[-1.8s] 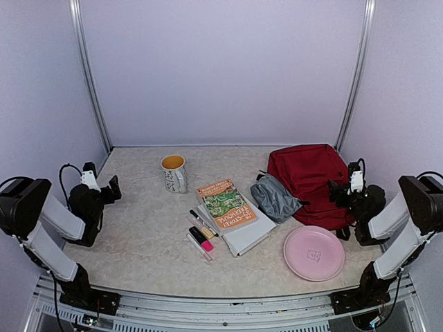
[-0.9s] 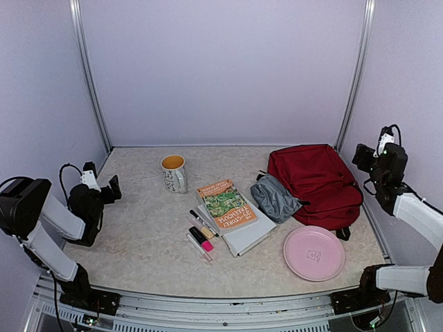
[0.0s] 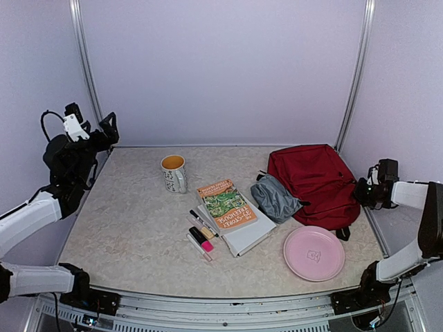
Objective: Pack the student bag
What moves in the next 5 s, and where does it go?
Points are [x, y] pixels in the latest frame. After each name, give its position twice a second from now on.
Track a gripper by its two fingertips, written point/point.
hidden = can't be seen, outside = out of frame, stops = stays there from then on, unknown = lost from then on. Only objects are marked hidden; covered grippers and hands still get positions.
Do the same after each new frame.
red backpack: [315, 185] [341, 152] [276, 131] [257, 142] [252, 163] [247, 185] [254, 188] [219, 175] [187, 163] [189, 166] [190, 166]
robot's left gripper: [89, 123]/[114, 115] [128, 103]/[153, 111] [150, 116]/[167, 134] [163, 127]/[169, 153] [189, 156]/[197, 183] [180, 145]/[203, 167] [204, 169]/[205, 170] [148, 116]/[149, 116] [165, 139]/[166, 139] [178, 142]/[179, 142] [181, 142]/[181, 142]
robot's right gripper: [352, 193]/[352, 193] [363, 112]/[363, 112] [292, 71]/[292, 71] [284, 90]/[284, 90] [253, 115]/[253, 115] [249, 124]/[249, 124] [246, 123]/[246, 123] [278, 76]/[277, 57] [214, 104]/[216, 98] [190, 135]/[195, 131] [187, 131]/[188, 130]

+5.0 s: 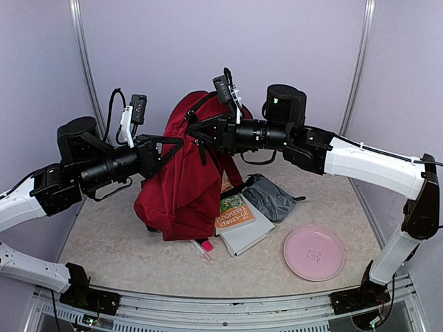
red backpack: [190, 166] [189, 169] [190, 172] [191, 174] [190, 174] [191, 182] [187, 190] [183, 198] [184, 203] [183, 202] [180, 205]
robot's left gripper: [181, 142]/[181, 142] [179, 150]/[179, 150] [182, 153]/[183, 154] [185, 155]/[186, 156] [182, 159]/[183, 159] [177, 171]/[178, 172] [177, 169]/[187, 203] [173, 131]/[202, 148] [198, 165]/[207, 171] [187, 167]/[188, 168] [163, 165]/[163, 166]
robot's right gripper: [188, 131]/[188, 130] [197, 133]/[197, 133] [192, 130]/[192, 130] [194, 134]/[195, 133] [214, 125]/[214, 125] [254, 128]/[254, 128] [244, 138]/[244, 138] [232, 144]/[232, 144] [230, 147]/[230, 147] [249, 143]/[249, 143] [256, 151]/[256, 151]

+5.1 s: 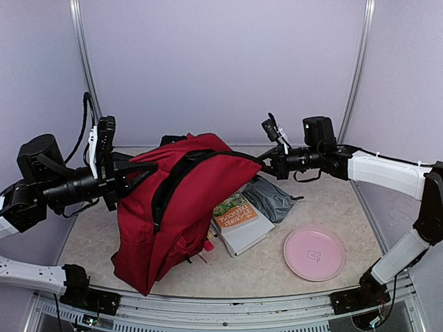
red backpack: [179, 207] [181, 204] [181, 207] [179, 208] [179, 198] [180, 180] [177, 184] [180, 192] [182, 192] [180, 194] [181, 197]
orange paperback book: [228, 203] [228, 203] [228, 203] hidden [230, 202] [239, 201] [243, 201] stops
robot's left gripper: [155, 164]/[155, 165] [151, 155]/[151, 156] [152, 162]/[152, 163] [148, 164]/[149, 165] [132, 154]/[143, 167] [130, 127]/[155, 146] [110, 134]/[131, 152] [150, 119]/[174, 137] [162, 131]/[190, 149] [174, 148]/[179, 151] [178, 155]/[181, 157]
robot's right gripper: [253, 164]/[253, 164] [249, 174]/[255, 166] [262, 155]/[270, 142] [230, 198]/[235, 190] [231, 169]/[231, 169] [214, 151]/[214, 151] [221, 162]/[221, 162] [222, 167]/[222, 167] [219, 173]/[219, 173] [220, 181]/[220, 181] [230, 184]/[231, 180]

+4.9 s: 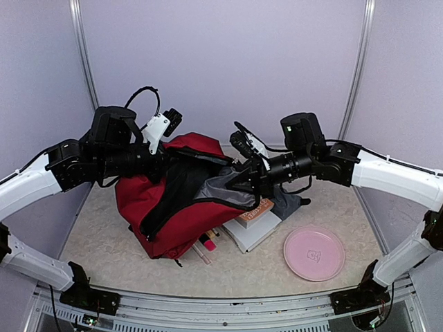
red backpack: [181, 196] [180, 200] [180, 202] [179, 203] [177, 204] [175, 210] stops
robot's left gripper: [178, 155]/[180, 157] [177, 159]/[179, 162] [178, 160]/[180, 162] [178, 160]/[180, 163] [178, 165]/[180, 167] [168, 163]/[169, 166] [169, 161]/[171, 163] [169, 159]/[171, 161] [171, 159]/[174, 162] [174, 165]/[176, 167] [172, 168]/[174, 171]
robot's right gripper: [228, 184]/[228, 182] [257, 159]/[257, 152] [244, 177]/[243, 168] [234, 195]/[231, 184] [231, 183]/[231, 183] [243, 181]/[243, 181] [246, 190]/[245, 185] [222, 219]/[218, 210] [208, 211]/[204, 202] [207, 200]/[207, 200] [226, 194]/[226, 194]

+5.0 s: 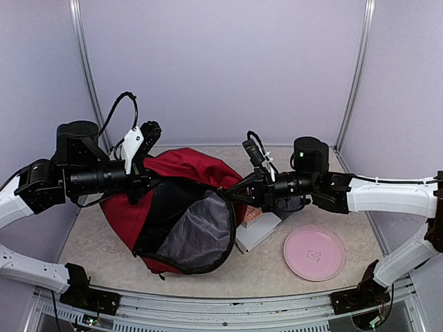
red backpack: [174, 210] [176, 203] [176, 202] [180, 205] [179, 204] [180, 200] [175, 196] [165, 194] [162, 197] [166, 203] [168, 206]
orange paperback book: [243, 201] [243, 201] [243, 201] [243, 201] [243, 201] [243, 201] [243, 201] [243, 201] [242, 200] [239, 200] [234, 197]
robot's left gripper: [172, 168]/[174, 171] [171, 162]/[172, 165] [167, 158]/[169, 160] [174, 129]/[195, 160] [194, 157]/[196, 159] [169, 138]/[170, 141] [162, 135]/[163, 137] [148, 125]/[151, 126] [143, 137]/[145, 138] [152, 147]/[155, 148] [158, 148]/[160, 149]
robot's right gripper: [226, 194]/[226, 194] [234, 178]/[234, 178] [237, 177]/[237, 177] [220, 173]/[220, 173] [224, 180]/[224, 180] [246, 189]/[246, 189] [245, 183]/[246, 182] [271, 193]/[282, 194] [266, 202]/[275, 206] [260, 203]/[270, 208] [257, 199]/[258, 201]

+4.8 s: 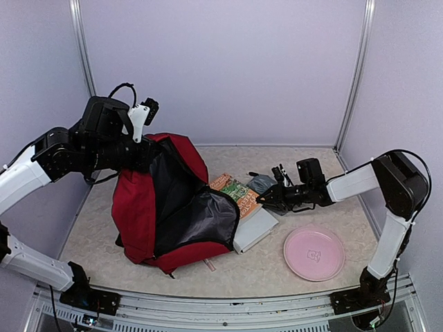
red backpack: [168, 206] [169, 205] [173, 207] [181, 211] [182, 214] [181, 220] [179, 224] [177, 220] [176, 218] [176, 214] [177, 211]
orange paperback book: [233, 198] [235, 194] [250, 228] [251, 231] [241, 233] [232, 236] [229, 236] [245, 213] [224, 232] [204, 230] [185, 221]
robot's left gripper: [157, 149]/[160, 150] [157, 147]/[160, 148] [161, 149]/[163, 150] [178, 161]/[180, 162] [181, 163]/[182, 164] [183, 172]/[185, 173] [191, 181]/[192, 182] [179, 172]/[181, 173] [181, 168]/[182, 169] [188, 171]/[190, 172] [175, 165]/[177, 166]
robot's right gripper: [257, 201]/[259, 202] [261, 194]/[263, 195] [281, 222]/[283, 223] [279, 228]/[288, 236] [269, 226]/[276, 234] [259, 223]/[264, 230] [248, 237]/[249, 238] [281, 186]/[282, 187] [265, 220]/[264, 220] [220, 210]/[221, 212] [192, 197]/[201, 204]

